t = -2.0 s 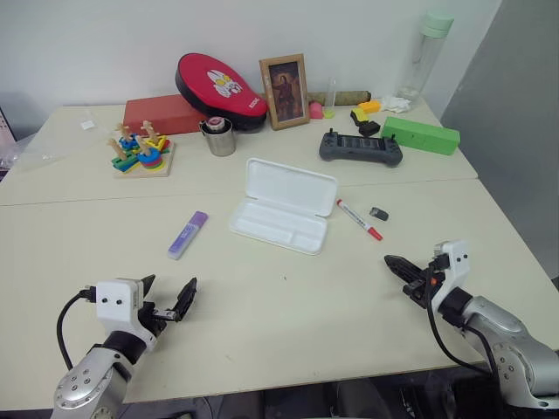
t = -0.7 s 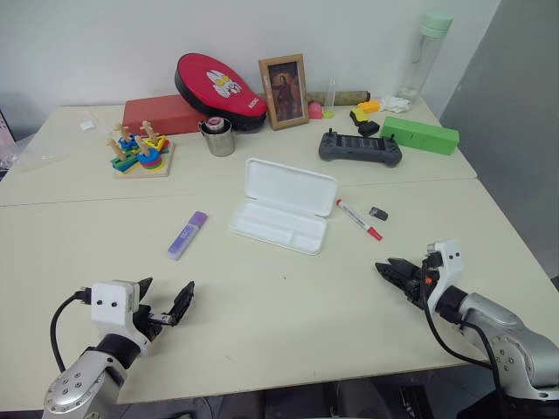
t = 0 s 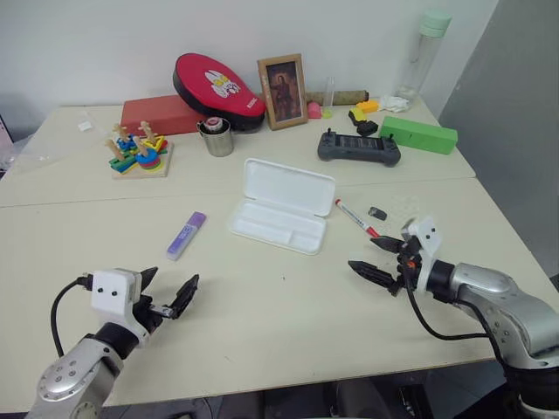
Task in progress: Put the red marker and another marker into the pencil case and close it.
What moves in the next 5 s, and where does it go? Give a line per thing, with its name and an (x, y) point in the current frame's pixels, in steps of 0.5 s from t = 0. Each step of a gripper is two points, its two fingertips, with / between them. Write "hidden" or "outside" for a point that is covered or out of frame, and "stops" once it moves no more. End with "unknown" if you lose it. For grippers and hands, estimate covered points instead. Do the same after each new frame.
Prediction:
white plastic pencil case: (283, 206) (283, 206) (283, 206) (283, 206) (284, 215) (285, 227) (283, 241) (283, 255) stops
left gripper: (158, 267)/(198, 274) (174, 278)/(208, 299) (175, 261)/(205, 293) (170, 242)/(204, 273) (170, 239)/(203, 271) (168, 240)/(201, 271) (167, 241)/(200, 271) (166, 241)/(198, 272) (177, 249)/(202, 288) (193, 222)/(217, 267) (197, 209)/(219, 260)
right gripper: (348, 262)/(369, 239) (309, 267)/(321, 231) (299, 268)/(307, 232) (293, 279)/(300, 244) (299, 277)/(303, 255) (307, 280)/(309, 266) (314, 288)/(314, 280) (316, 307)/(313, 286) (325, 277)/(322, 254) (355, 247)/(358, 227) (350, 226)/(359, 210)

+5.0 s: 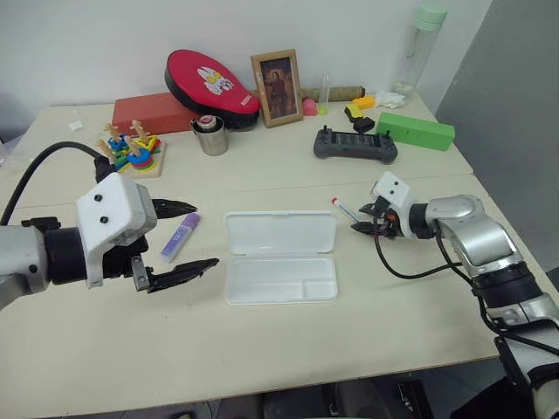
red and white marker: (358, 219) (358, 219) (352, 217) (354, 208) (306, 233) (288, 258) (289, 268) stops
left gripper: (197, 209)/(219, 260) (197, 209)/(218, 259) (197, 209)/(218, 258) (198, 208)/(219, 258) (194, 210)/(216, 255) (190, 212)/(211, 256) (190, 209)/(212, 253) (174, 209)/(198, 250) (141, 217)/(174, 241) (168, 227)/(190, 238) (179, 226)/(201, 235)
right gripper: (350, 226)/(359, 210) (353, 229)/(362, 216) (355, 224)/(360, 219) (358, 216)/(361, 210) (321, 242)/(321, 230) (298, 264)/(298, 254) (296, 271)/(296, 255) (299, 270)/(298, 240) (307, 258)/(307, 227) (310, 260)/(308, 227) (313, 263)/(310, 230)

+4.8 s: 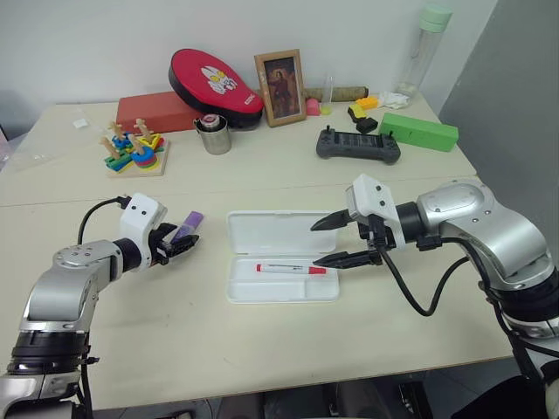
purple highlighter: (185, 236) (185, 236) (184, 235) (176, 241) (176, 257) (205, 274) (233, 280) (260, 286) (268, 286) stops
left gripper: (177, 226)/(199, 237) (182, 226)/(203, 233) (184, 226)/(202, 231) (177, 234)/(191, 239) (180, 249)/(191, 262) (216, 262)/(220, 283) (245, 268)/(247, 290) (273, 274)/(274, 297) (272, 261)/(273, 302) (266, 219)/(272, 272) (274, 187)/(283, 240)
right gripper: (313, 263)/(310, 230) (313, 263)/(311, 230) (313, 263)/(311, 230) (314, 263)/(312, 230) (323, 263)/(320, 230) (331, 264)/(328, 231) (331, 263)/(328, 231) (330, 263)/(328, 231) (333, 260)/(332, 229) (347, 236)/(352, 209) (358, 217)/(369, 197)

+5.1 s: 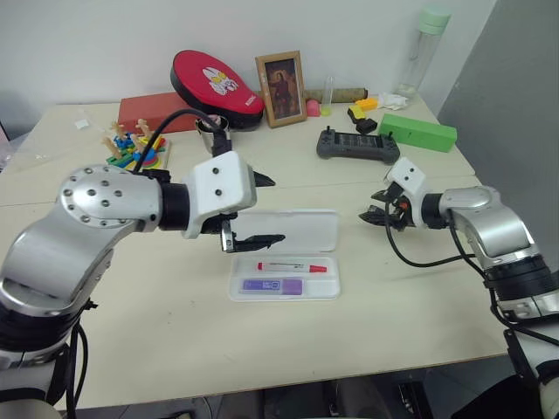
small black USB drive: (377, 213) (377, 213) (377, 213) (382, 215) (364, 242) (323, 278) (319, 287) stops
left gripper: (276, 183)/(286, 237) (270, 174)/(280, 224) (266, 172)/(276, 221) (266, 173)/(276, 222) (263, 173)/(275, 221) (259, 171)/(271, 217) (258, 170)/(270, 216) (256, 171)/(269, 217) (235, 182)/(251, 229) (205, 206)/(225, 248) (195, 215)/(218, 254)
right gripper: (359, 216)/(371, 196) (364, 216)/(377, 201) (369, 215)/(378, 206) (377, 218)/(384, 210) (360, 246)/(364, 238) (320, 284)/(322, 274) (314, 290)/(316, 262) (328, 279)/(332, 241) (360, 226)/(363, 212) (335, 201)/(337, 197) (306, 212)/(307, 209)

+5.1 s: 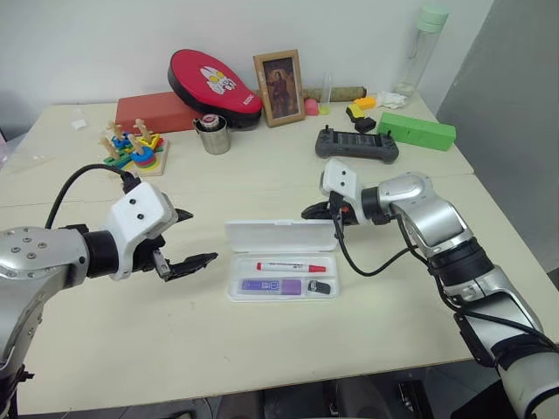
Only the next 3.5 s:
white plastic pencil case: (282, 260) (275, 283) stops
purple highlighter: (268, 286) (260, 294) (259, 296) hidden hidden hidden hidden hidden
small black USB drive: (320, 287) (312, 300) (311, 302) hidden hidden hidden hidden hidden
left gripper: (194, 216)/(218, 255) (190, 229)/(215, 264) (189, 230)/(214, 265) (187, 227)/(213, 263) (187, 224)/(212, 260) (179, 236)/(211, 264) (152, 250)/(193, 257) (131, 257)/(174, 253)
right gripper: (301, 216)/(302, 213) (284, 259)/(285, 257) (280, 265)/(281, 262) (283, 270)/(284, 267) (289, 272)/(290, 268) (317, 247)/(317, 244) (357, 233)/(359, 230) (381, 244)/(383, 242)

